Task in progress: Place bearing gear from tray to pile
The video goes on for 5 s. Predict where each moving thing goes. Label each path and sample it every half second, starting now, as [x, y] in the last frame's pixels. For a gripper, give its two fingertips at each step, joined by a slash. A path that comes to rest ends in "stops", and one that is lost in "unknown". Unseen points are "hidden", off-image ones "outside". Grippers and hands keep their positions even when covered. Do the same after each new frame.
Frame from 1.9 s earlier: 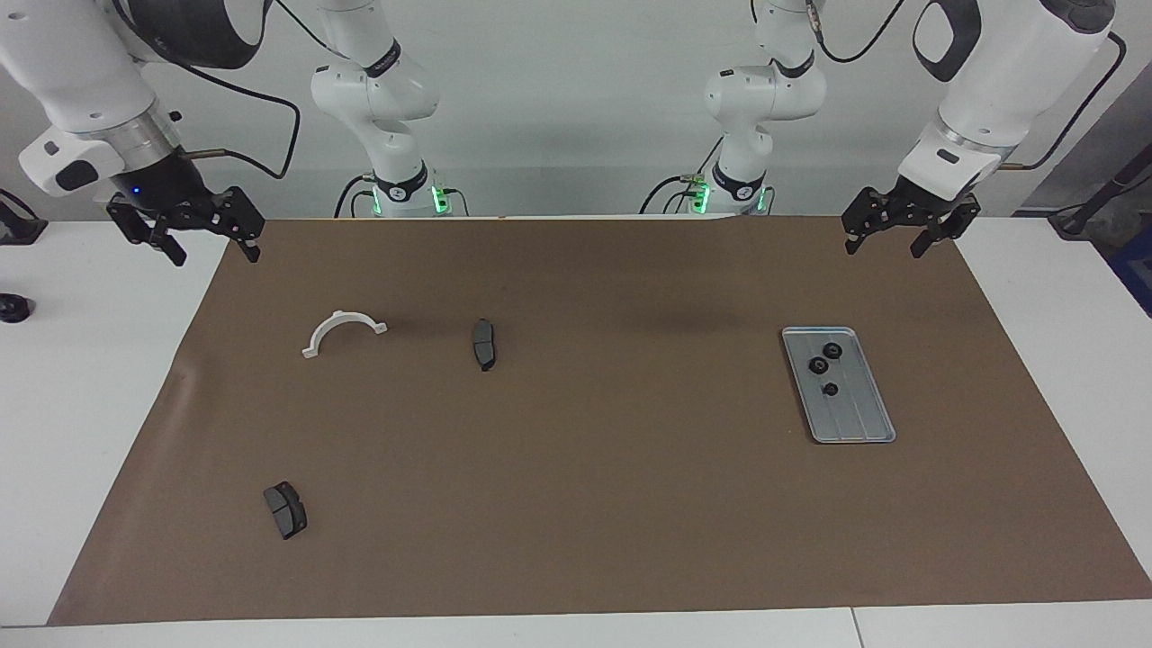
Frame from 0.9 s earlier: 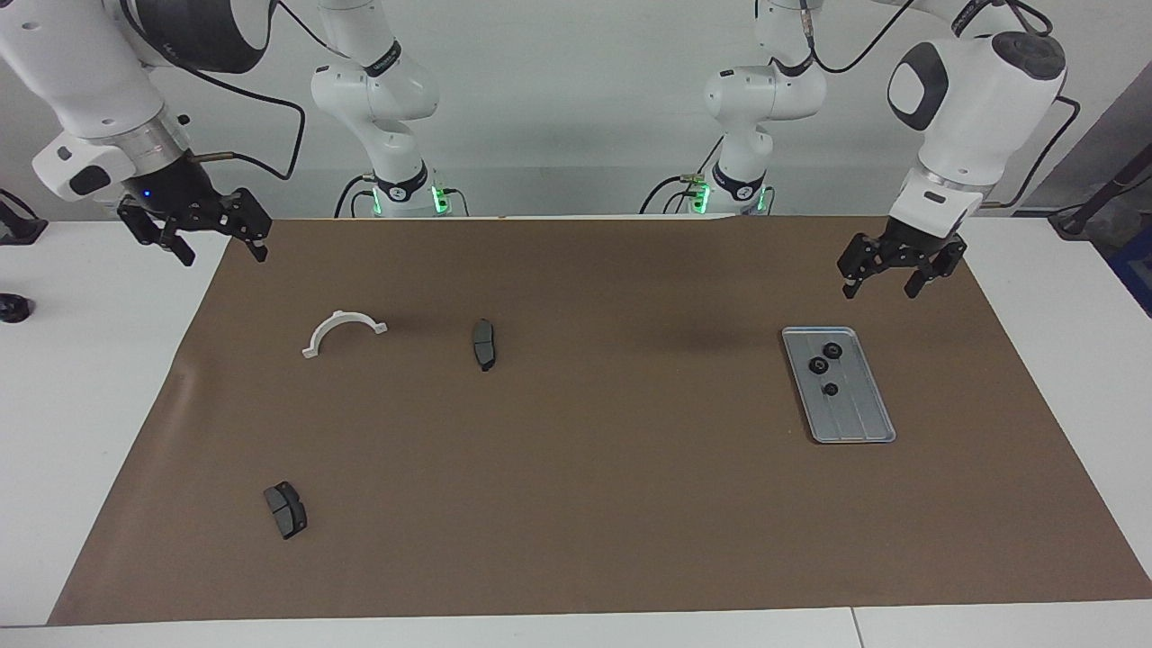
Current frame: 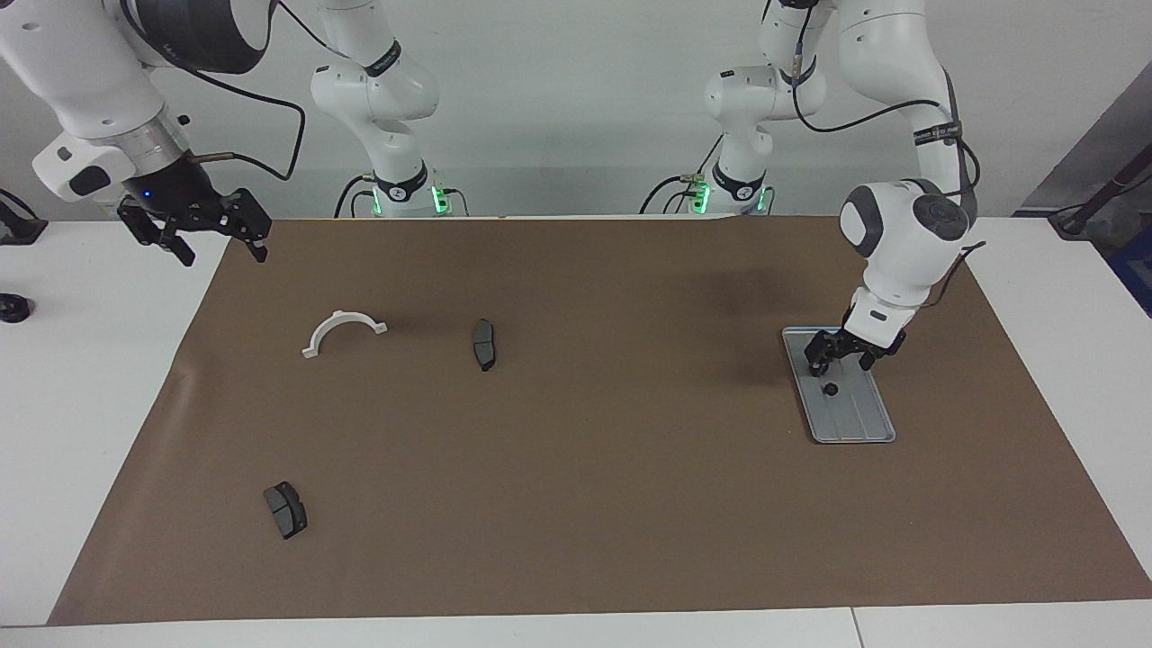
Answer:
small black bearing gear: [830, 389] [830, 389] [830, 389] [830, 389] [845, 389] [750, 394] [643, 421] [620, 428] [610, 425] stops
robot's left gripper: [814, 374]/[860, 368] [816, 388]/[839, 385] [816, 389]/[836, 386] [819, 388]/[828, 386] [834, 386]/[844, 384] [747, 390]/[757, 387] [624, 417]/[634, 415] [607, 424]/[618, 422] [591, 418]/[617, 411] [673, 394]/[716, 374] [801, 371]/[836, 346]
robot's right gripper: [194, 261]/[261, 258] [194, 261]/[261, 258] [194, 261]/[261, 258] [194, 261]/[261, 257] [194, 261]/[261, 257] [194, 261]/[261, 257] [192, 261]/[259, 257] [189, 262]/[256, 260] [198, 264]/[264, 263] [203, 264]/[268, 264] [253, 293]/[319, 290]

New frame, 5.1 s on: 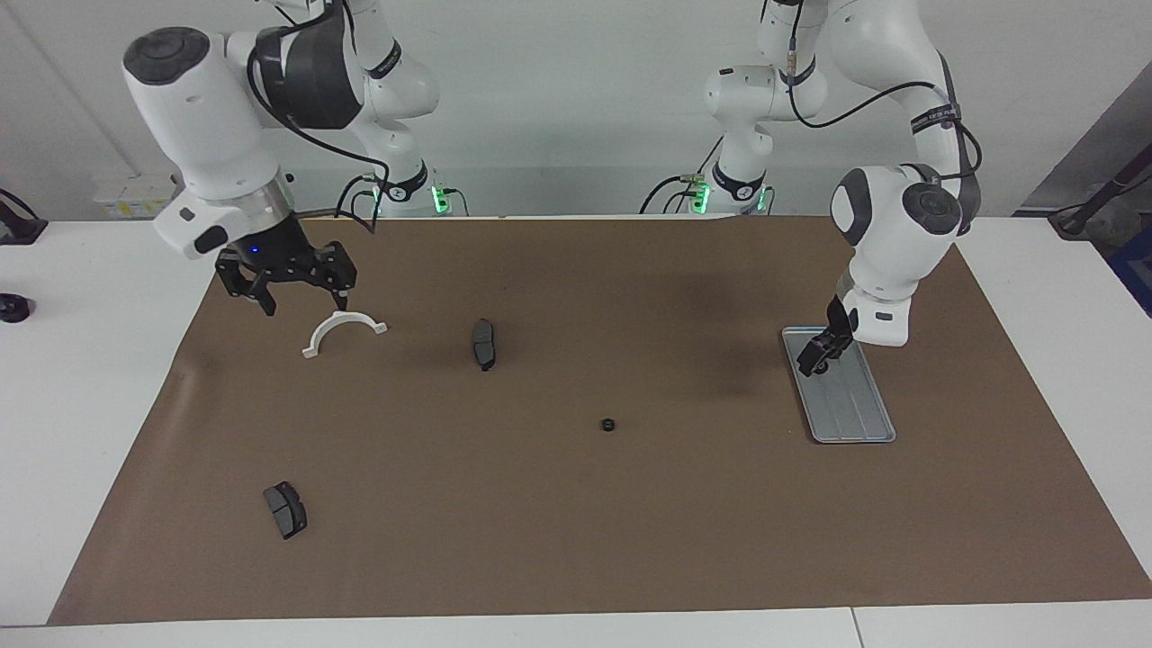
small black bearing gear: [608, 425] [608, 425] [608, 425] [608, 425] [608, 425] [608, 425] [608, 425] [608, 425] [608, 425] [606, 425] [583, 427]
large black bearing gear: [817, 365] [817, 365] [817, 365] [817, 365] [817, 365] [823, 366] [841, 359] [844, 355] [844, 355] [842, 355] [813, 363]
robot's left gripper: [804, 373]/[837, 348] [803, 361]/[828, 341] [803, 365]/[823, 348] [801, 372]/[822, 357] [802, 375]/[821, 363] [815, 373]/[827, 366] [837, 362]/[851, 354] [838, 360]/[852, 352] [838, 360]/[852, 352] [837, 360]/[851, 353] [813, 365]/[827, 357]
robot's right gripper: [274, 311]/[340, 306] [383, 388]/[446, 381] [513, 430]/[570, 425] [583, 417]/[636, 409] [580, 438]/[632, 429] [573, 447]/[624, 439] [579, 437]/[626, 430] [578, 432]/[619, 427] [586, 429]/[619, 425] [597, 429]/[609, 428] [584, 434]/[597, 433]

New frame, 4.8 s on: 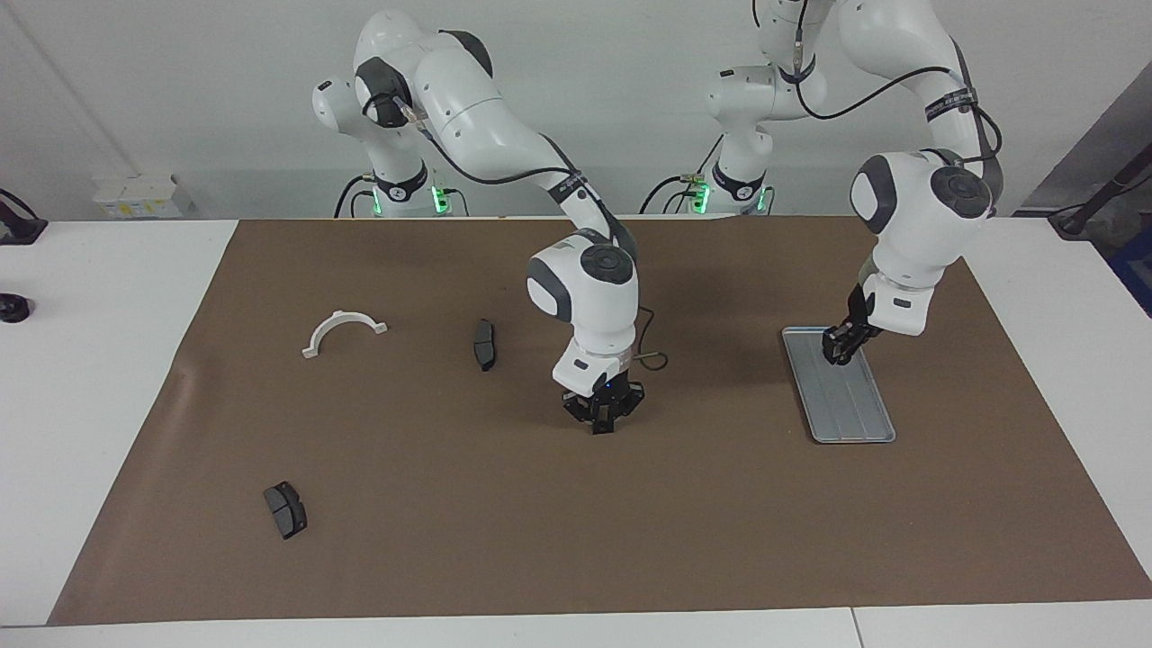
small black bearing gear: [603, 427] [545, 427] [425, 430] [316, 433] [320, 424] [330, 418] [342, 418] stops
large black bearing gear: [839, 356] [765, 376] [664, 401] [596, 422] stops
robot's left gripper: [829, 361]/[844, 354] [762, 381]/[777, 373] [617, 412]/[632, 405] [584, 421]/[602, 413] [582, 417]/[623, 398] [734, 388]/[771, 361] [816, 375]/[846, 348] [815, 354]/[845, 331] [822, 357]/[845, 341] [822, 364]/[842, 350] [829, 365]/[840, 358]
robot's right gripper: [594, 431]/[607, 429] [540, 431]/[554, 430] [406, 424]/[421, 424] [309, 434]/[324, 435] [316, 427]/[330, 428] [324, 417]/[338, 418] [312, 410]/[349, 414] [347, 418]/[397, 422] [487, 408]/[537, 402] [554, 422]/[599, 413] [563, 434]/[604, 425]

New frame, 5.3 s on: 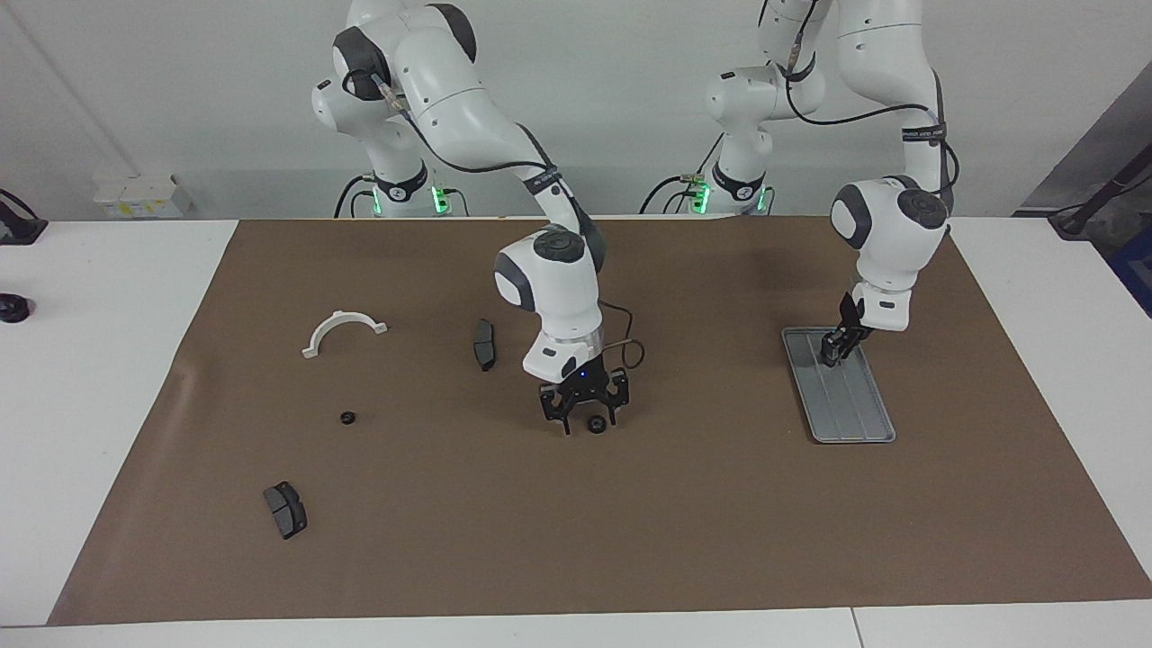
large black bearing gear: [596, 423] [596, 423] [596, 423] [596, 423] [597, 423] [592, 426] [544, 445] [423, 471] [341, 477] stops
large black bearing gear: [830, 355] [835, 356] [835, 357] [835, 358] [835, 358] [836, 359] [831, 361] [779, 366] [638, 373] [575, 389] [565, 391]
robot's left gripper: [829, 365]/[840, 358] [833, 367]/[844, 360] [833, 368]/[843, 361] [833, 368]/[844, 361] [833, 368]/[844, 361] [832, 369]/[843, 362] [835, 370]/[846, 364] [776, 378]/[788, 369] [628, 381]/[641, 376] [573, 399]/[586, 393] [560, 397]/[575, 391]
robot's right gripper: [568, 431]/[609, 423] [577, 430]/[607, 424] [581, 431]/[606, 426] [584, 429]/[609, 423] [588, 427]/[611, 421] [588, 428]/[607, 424] [538, 449]/[557, 446] [411, 473]/[432, 471] [324, 477]/[345, 477] [320, 474]/[357, 474] [356, 473]/[399, 473]

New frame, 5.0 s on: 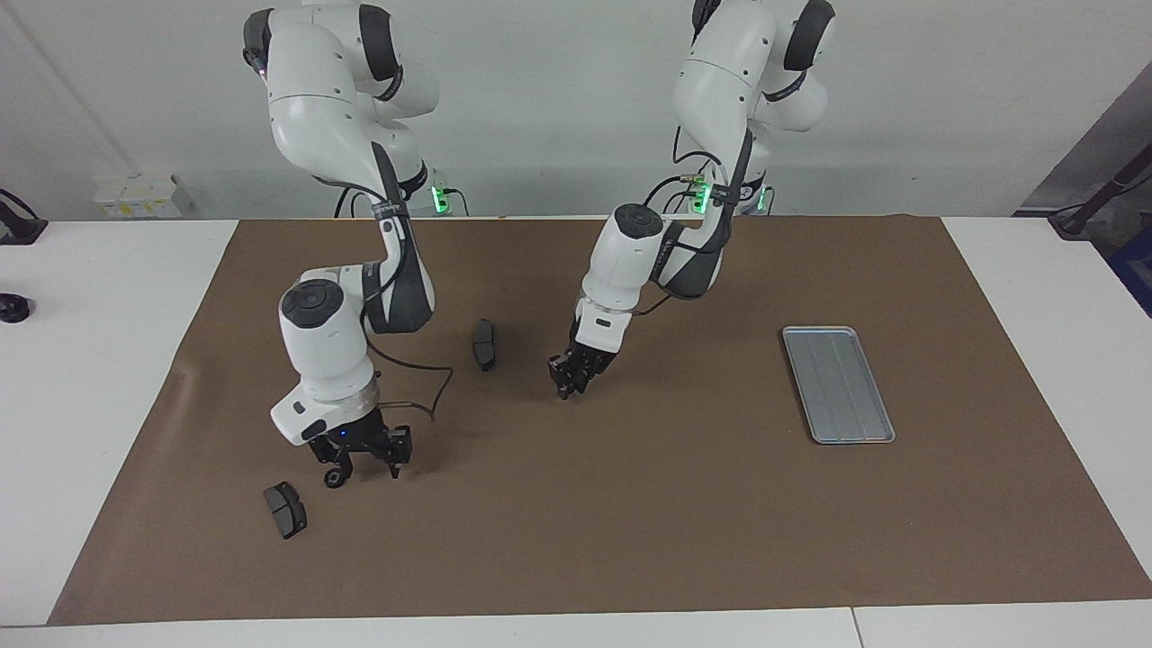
large black bearing gear: [565, 391] [565, 391] [565, 391] [565, 391] [565, 391] [565, 391] [565, 391] [565, 391] [547, 392] [425, 408] [348, 429]
robot's left gripper: [560, 397]/[575, 392] [559, 396]/[594, 382] [664, 385]/[708, 372] [774, 369]/[822, 361] [837, 351]/[887, 350] [848, 296]/[906, 298] [837, 251]/[899, 258] [838, 253]/[899, 259] [852, 253]/[912, 258] stops
robot's right gripper: [351, 473]/[394, 473] [381, 472]/[425, 473] [478, 452]/[520, 453] [549, 424]/[583, 420] [559, 403]/[591, 398] [548, 399]/[578, 394] [550, 398]/[575, 394] [551, 396]/[574, 393] [545, 399]/[562, 396] [406, 415]/[427, 412] [338, 434]/[360, 431]

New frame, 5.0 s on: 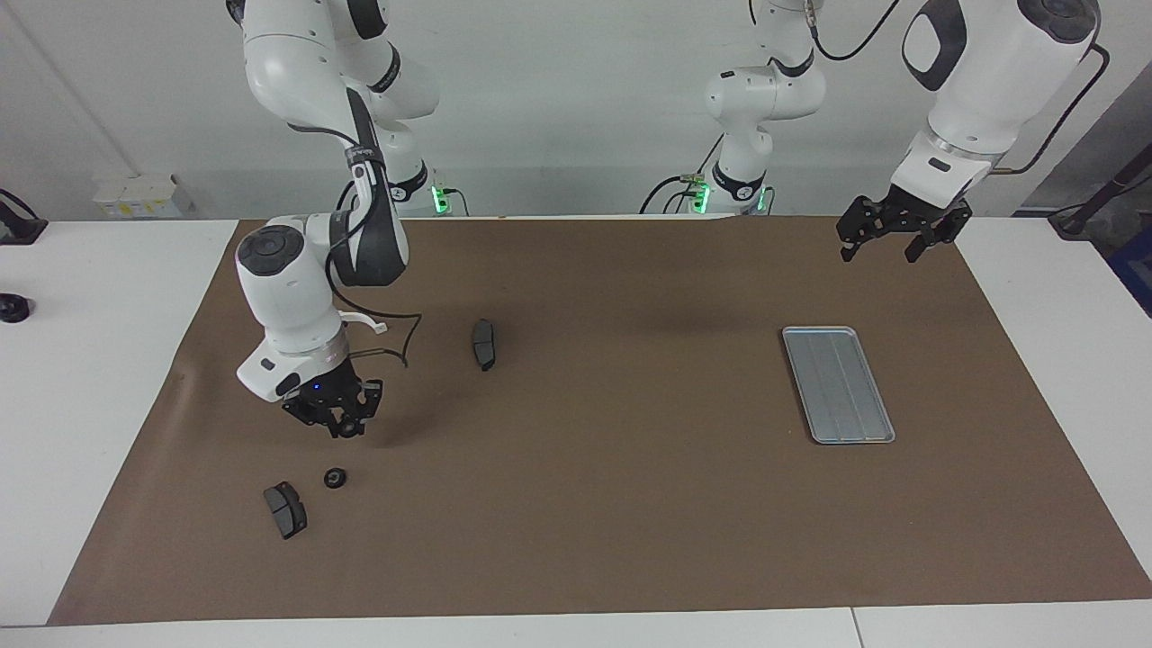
large black bearing gear: [347, 427] [365, 465] [377, 477] stops
robot's right gripper: [338, 433]/[360, 430] [354, 472]/[375, 468] [362, 478]/[389, 475] [329, 413]/[369, 410] [253, 294]/[302, 295] [211, 253]/[278, 254] [180, 235]/[246, 238] [199, 240]/[264, 242] [196, 239]/[260, 242] [223, 251]/[287, 252] [224, 245]/[288, 245]

